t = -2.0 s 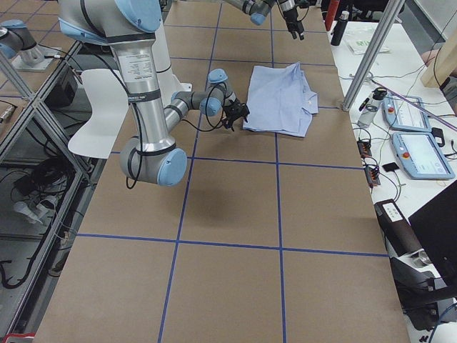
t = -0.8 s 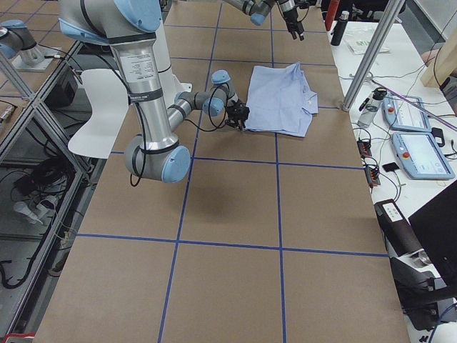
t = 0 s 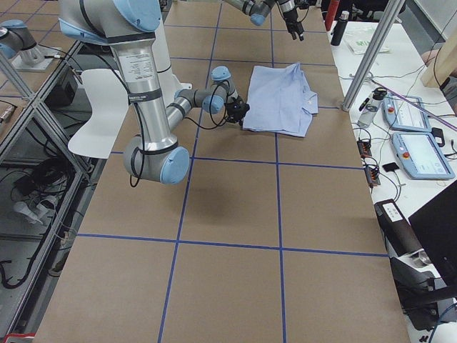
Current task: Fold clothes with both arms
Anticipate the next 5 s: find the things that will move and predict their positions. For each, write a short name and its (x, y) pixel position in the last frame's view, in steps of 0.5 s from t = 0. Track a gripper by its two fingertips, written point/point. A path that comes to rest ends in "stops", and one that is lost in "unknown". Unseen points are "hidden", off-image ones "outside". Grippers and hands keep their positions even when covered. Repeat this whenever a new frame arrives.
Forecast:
light blue shirt: (280, 100) (280, 100) (280, 100) (280, 100) (280, 100) (270, 103) (258, 107) (244, 111) (235, 113) stops
robot's left gripper: (295, 40)/(301, 41) (295, 40)/(301, 41) (295, 40)/(301, 41) (295, 40)/(301, 41) (295, 40)/(301, 41) (295, 40)/(301, 41) (295, 40)/(302, 41) (291, 42)/(298, 42) (263, 50)/(269, 49) (239, 66)/(246, 67) (238, 74)/(244, 76)
robot's right gripper: (241, 125)/(241, 125) (244, 124)/(242, 126) (250, 121)/(238, 128) (250, 124)/(239, 130) (250, 124)/(241, 129) (245, 125)/(245, 126) (225, 121)/(225, 122) (189, 118)/(188, 118) (185, 108)/(175, 113) (222, 94)/(208, 103) (229, 96)/(215, 105)

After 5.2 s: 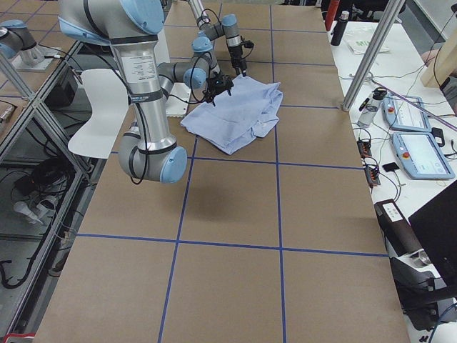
light blue shirt: (235, 113) (235, 113) (244, 109) (254, 105) (260, 103) stops
robot's left gripper: (238, 75)/(244, 77) (241, 77)/(243, 78) (250, 73)/(251, 73) (284, 72)/(284, 72) (297, 72)/(300, 73) (289, 56)/(295, 57) (286, 52)/(293, 54) stops
robot's right gripper: (229, 96)/(215, 106) (229, 97)/(215, 106) (229, 97)/(215, 106) (230, 97)/(215, 106) (230, 99)/(216, 108) (229, 111)/(216, 120) (226, 112)/(215, 120) (223, 113)/(215, 119) (218, 117)/(218, 117) (221, 115)/(214, 120) (221, 113)/(209, 121)

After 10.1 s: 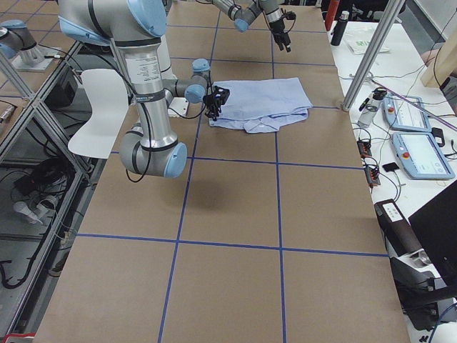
robot's right gripper: (217, 117)/(215, 121) (216, 119)/(216, 119) (215, 118)/(215, 118) (214, 119)/(214, 119) (212, 126)/(212, 126) (210, 130)/(210, 131) (213, 120)/(207, 129) (216, 118)/(206, 129) (217, 123)/(205, 133) (217, 126)/(205, 136) (215, 129)/(207, 136)

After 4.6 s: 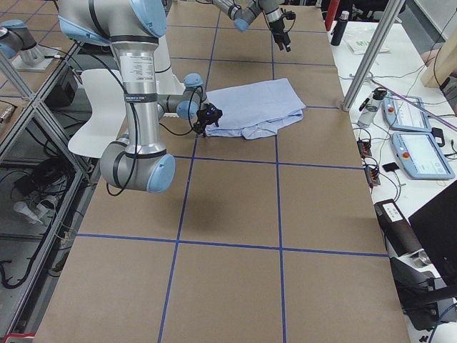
light blue shirt: (254, 109) (254, 109) (254, 109) (250, 109) (246, 109) stops
robot's left gripper: (282, 50)/(288, 52) (282, 50)/(288, 52) (282, 50)/(288, 52) (279, 50)/(286, 51) (247, 54)/(253, 54) (214, 70)/(220, 71) (200, 79)/(204, 82) (195, 82)/(198, 85) (195, 84)/(198, 86) stops
robot's right gripper: (217, 127)/(205, 136) (215, 129)/(207, 135) (211, 130)/(210, 130) (206, 124)/(205, 124) (195, 116)/(195, 117) stops

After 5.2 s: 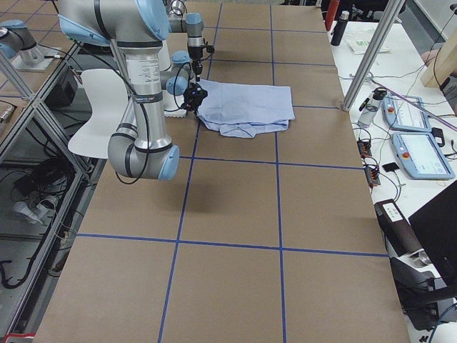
light blue shirt: (244, 108) (250, 109) (255, 110) (262, 111) (270, 112) (275, 112) (277, 112) stops
robot's left gripper: (198, 81)/(198, 81) (209, 71)/(209, 71) (239, 71)/(239, 71) (269, 70)/(269, 70) (285, 76)/(285, 76) (290, 83)/(290, 83) (293, 83)/(295, 83) (297, 73)/(303, 74) (292, 53)/(294, 55) (287, 26)/(285, 30) (279, 6)/(275, 12)
robot's right gripper: (197, 114)/(196, 114) (212, 106)/(211, 106) (237, 104)/(236, 104) (258, 109)/(257, 109) (272, 113)/(271, 113) (277, 121)/(277, 121) (286, 118)/(283, 121) (298, 111)/(288, 120) (297, 121)/(289, 132) (292, 145)/(288, 161) (281, 181)/(281, 200)

